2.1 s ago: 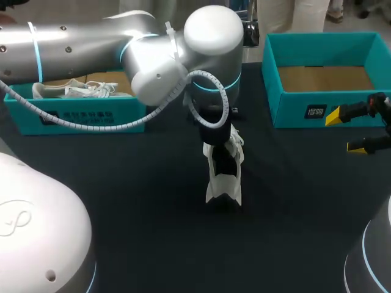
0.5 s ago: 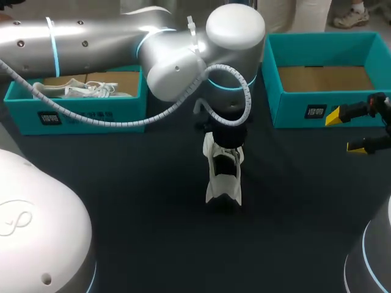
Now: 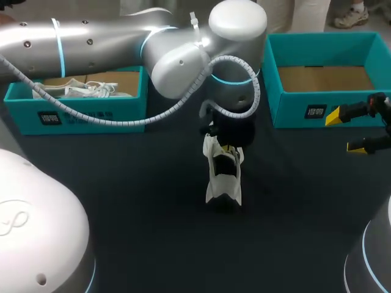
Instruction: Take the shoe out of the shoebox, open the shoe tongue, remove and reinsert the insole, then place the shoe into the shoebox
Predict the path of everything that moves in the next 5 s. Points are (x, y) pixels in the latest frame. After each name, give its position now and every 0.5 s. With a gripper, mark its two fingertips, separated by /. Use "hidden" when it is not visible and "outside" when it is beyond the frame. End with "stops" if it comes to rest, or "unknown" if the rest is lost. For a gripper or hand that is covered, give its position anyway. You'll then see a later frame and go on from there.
white sneaker with black logo: (223, 162) (223, 162) (223, 162) (223, 162) (223, 162) (223, 162) (223, 162) (223, 162) (224, 160) (224, 153) (223, 141)
robot's left gripper: (225, 148)/(225, 148) (223, 148)/(223, 148) (225, 148)/(225, 148) (228, 150)/(228, 150) (222, 154)/(221, 158) (223, 159)/(219, 186) (228, 174)/(224, 204) (225, 180)/(222, 210) (227, 190)/(225, 203) (228, 195)/(227, 201) (225, 188)/(225, 193)

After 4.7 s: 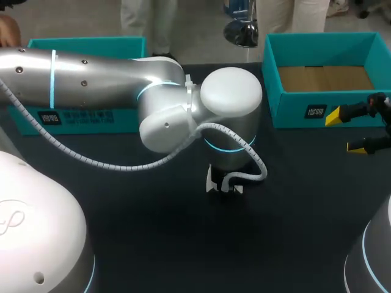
white sneaker with black logo: (224, 150) (222, 136) (222, 118) (222, 100) (222, 96) (198, 83) (158, 68) (116, 56) (89, 48) (70, 46) (51, 39)
robot's left gripper: (225, 193)/(225, 199) (225, 182)/(225, 188) (229, 165)/(229, 171) (231, 148)/(231, 155) (231, 146)/(231, 152) (212, 130)/(213, 136) (165, 109)/(165, 114) (120, 92)/(121, 97) (91, 76)/(90, 80) (73, 75)/(72, 78) (54, 68)/(54, 72)

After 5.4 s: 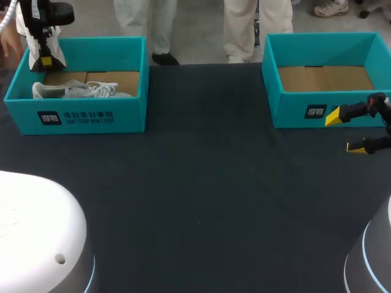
white sneaker with black logo: (42, 32) (40, 26) (50, 25) (61, 25) (71, 25) (82, 28) (82, 30) (78, 44) (76, 40) (78, 41) (82, 49)
robot's left gripper: (46, 61)/(47, 64) (47, 53)/(47, 56) (49, 53)/(50, 56) (49, 49)/(47, 52) (47, 47)/(43, 50) (43, 46)/(38, 47) (42, 46)/(36, 47) (29, 46)/(22, 46) (28, 40)/(22, 39) (29, 40)/(23, 39) (31, 45)/(25, 44)

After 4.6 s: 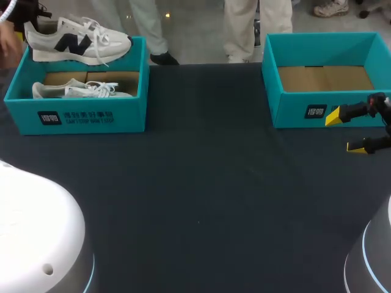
white sneaker with black logo: (78, 42) (83, 51) (87, 60) (89, 67) (90, 72) stops
robot's left gripper: (29, 40)/(23, 39) (33, 48)/(27, 46) (42, 58)/(36, 57) (46, 69)/(41, 68) (49, 76)/(44, 75) (55, 75)/(39, 73) (57, 65)/(30, 63) (51, 58)/(23, 57) (52, 56)/(23, 56) (45, 65)/(17, 64) (45, 79)/(16, 77)

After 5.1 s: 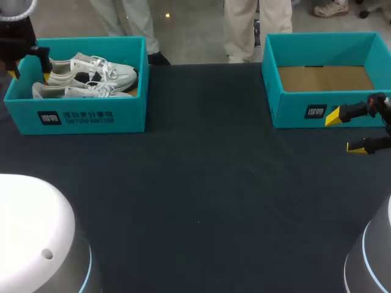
white sneaker with black logo: (84, 99) (84, 99) (84, 99) (84, 99) (84, 99) (85, 98) (85, 97) (81, 85) (73, 70) (71, 66) (78, 70)
robot's left gripper: (45, 80)/(18, 78) (43, 85)/(25, 84) (42, 90)/(27, 89) (46, 99)/(28, 98) (47, 104)/(33, 103) (44, 103)/(35, 102) (40, 102)/(35, 102) (34, 92)/(29, 92) (26, 75)/(21, 75) (20, 70)/(14, 70) (24, 70)/(19, 70)

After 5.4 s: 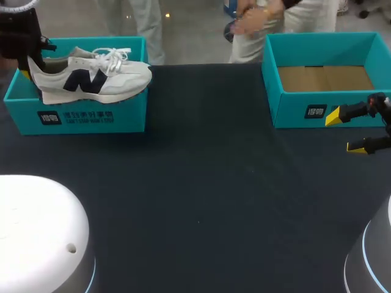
white sneaker with black logo: (90, 76) (110, 94) (128, 107) (146, 120) (158, 128) (160, 127) (169, 132) (181, 138) (193, 144) (195, 166) (198, 176)
robot's left gripper: (36, 78)/(30, 78) (56, 93)/(50, 93) (68, 105)/(62, 105) (86, 120)/(80, 119) (98, 128)/(92, 127) (97, 128)/(92, 127) (115, 133)/(109, 132) (130, 138)/(123, 137) (131, 140)/(125, 139) (136, 163)/(130, 162) (142, 174)/(137, 173)

